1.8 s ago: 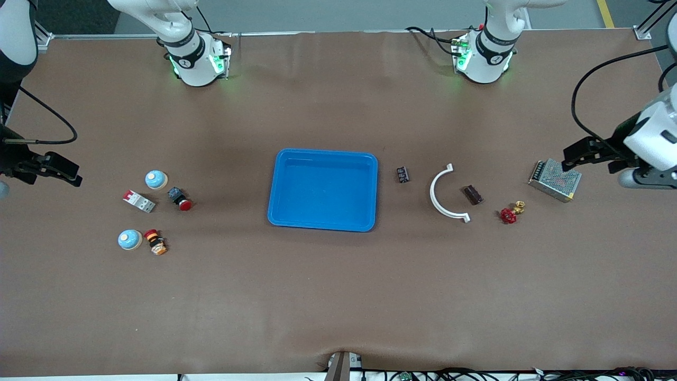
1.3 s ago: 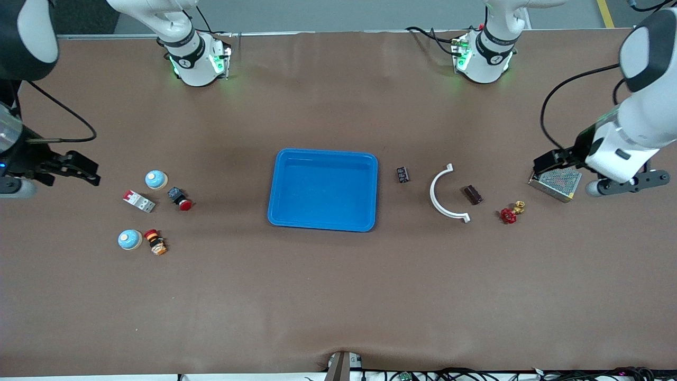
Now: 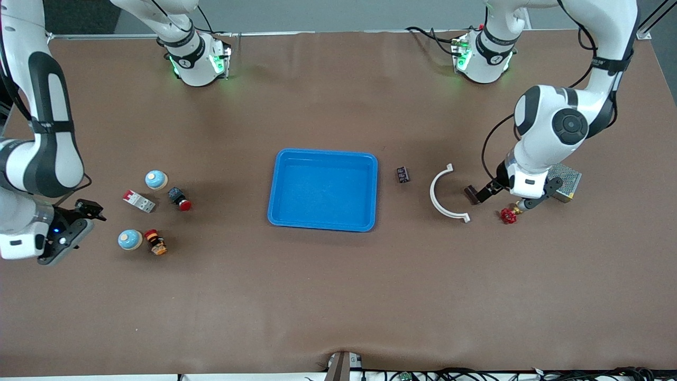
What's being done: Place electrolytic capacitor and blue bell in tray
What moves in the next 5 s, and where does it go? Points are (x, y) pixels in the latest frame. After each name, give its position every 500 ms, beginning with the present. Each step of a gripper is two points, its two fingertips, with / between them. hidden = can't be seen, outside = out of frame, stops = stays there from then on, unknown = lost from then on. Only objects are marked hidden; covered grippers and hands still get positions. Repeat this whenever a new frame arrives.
blue bell: (129, 239) (129, 239) (129, 239) (130, 239) (131, 239) (131, 239) (132, 238) (167, 227) (254, 205) (272, 188) (292, 173)
dark brown electrolytic capacitor: (473, 195) (473, 195) (473, 195) (473, 195) (473, 195) (473, 194) (468, 189) (442, 189) (402, 188) (369, 179) (354, 181)
robot's left gripper: (481, 199)/(503, 183) (467, 203)/(486, 188) (463, 204)/(481, 188) (464, 200)/(483, 185) (466, 197)/(477, 188) (470, 196)/(476, 191) (463, 191)/(468, 184) (439, 192)/(441, 184) (399, 188)/(401, 180) (366, 179)/(367, 171) (352, 180)/(352, 172)
robot's right gripper: (76, 245)/(101, 219) (96, 253)/(116, 227) (100, 256)/(118, 230) (113, 253)/(129, 228) (121, 251)/(137, 227) (125, 248)/(136, 230) (122, 247)/(134, 231) (158, 231)/(179, 220) (245, 203)/(266, 199) (261, 188)/(280, 185) (283, 170)/(302, 168)

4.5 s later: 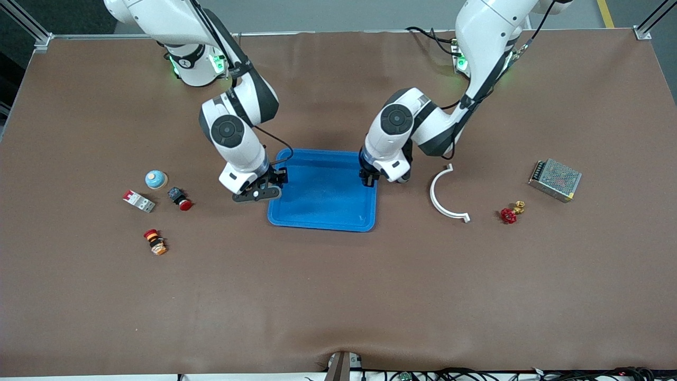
blue bell: (273, 187) (293, 172) (296, 174) (298, 176) stops
dark brown electrolytic capacitor: (368, 179) (354, 181) stops
robot's left gripper: (365, 179)/(366, 171) (351, 180)/(352, 172) (348, 181)/(349, 173) (353, 186)/(356, 167) (371, 192)/(376, 165) (390, 191)/(405, 168) (405, 200)/(426, 184) (398, 184)/(423, 174) (394, 173)/(418, 166) (401, 173)/(410, 169) (400, 180)/(406, 173)
robot's right gripper: (262, 187)/(281, 185) (283, 170)/(302, 168) (286, 173)/(304, 171) (289, 178)/(306, 175) (288, 177)/(310, 174) (279, 173)/(306, 169) (232, 168)/(262, 160) (167, 175)/(196, 162) (119, 180)/(147, 166) (113, 187)/(140, 174) (127, 189)/(153, 176)

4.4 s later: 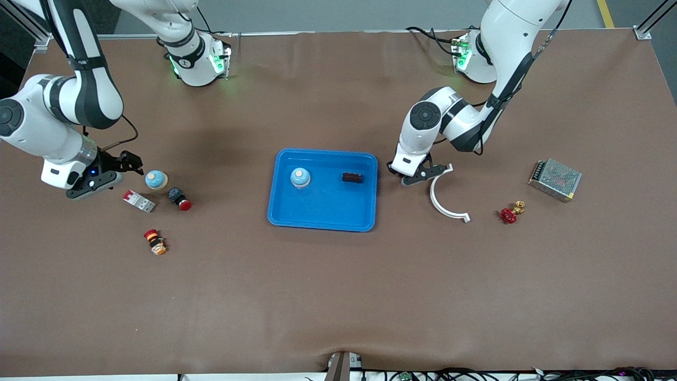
black electrolytic capacitor: hidden hidden hidden (355, 196) (346, 203) (350, 208) stops
robot's left gripper: (400, 173)/(411, 169) (402, 177)/(408, 171) (386, 195)/(387, 186) (349, 199)/(350, 189) (343, 207)/(344, 198) (348, 209)/(349, 200) (348, 214)/(351, 199) (360, 216)/(372, 191) (415, 224)/(436, 201) (473, 234)/(499, 215) (495, 225)/(524, 212)
robot's right gripper: (112, 186)/(140, 173) (124, 188)/(150, 175) (132, 192)/(157, 179) (135, 194)/(160, 181) (127, 186)/(152, 172) (110, 175)/(139, 168) (110, 167)/(138, 172) (117, 168)/(143, 173) (127, 171)/(152, 176) (135, 179)/(160, 183) (138, 181)/(162, 184)

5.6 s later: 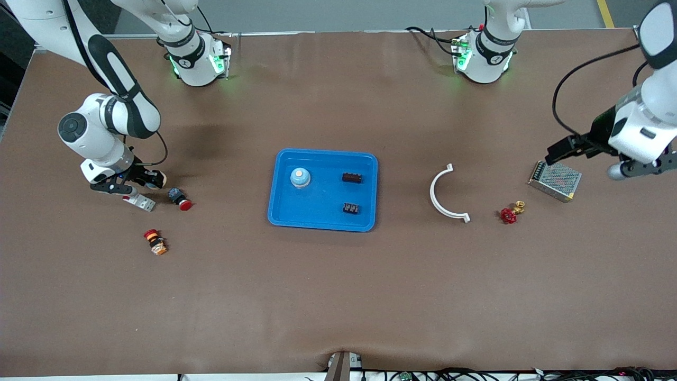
blue bell: (156, 179) (151, 170) (149, 156) (223, 164) (251, 179) (280, 194) (295, 202) stops
robot's left gripper: (548, 163)/(585, 156) (571, 139)/(612, 132) (575, 136)/(620, 140) (576, 140)/(622, 143) (574, 143)/(623, 146) (579, 147)/(628, 149) (584, 151)/(633, 153) (583, 156)/(632, 157) stops
robot's right gripper: (143, 184)/(159, 185) (140, 175)/(156, 176) (135, 162)/(154, 163) (213, 168)/(232, 171) (277, 195)/(294, 199) (283, 200)/(299, 205) (280, 202)/(303, 209) (271, 179)/(300, 186) (226, 115)/(263, 118) (154, 110)/(193, 107) (93, 118)/(133, 114)

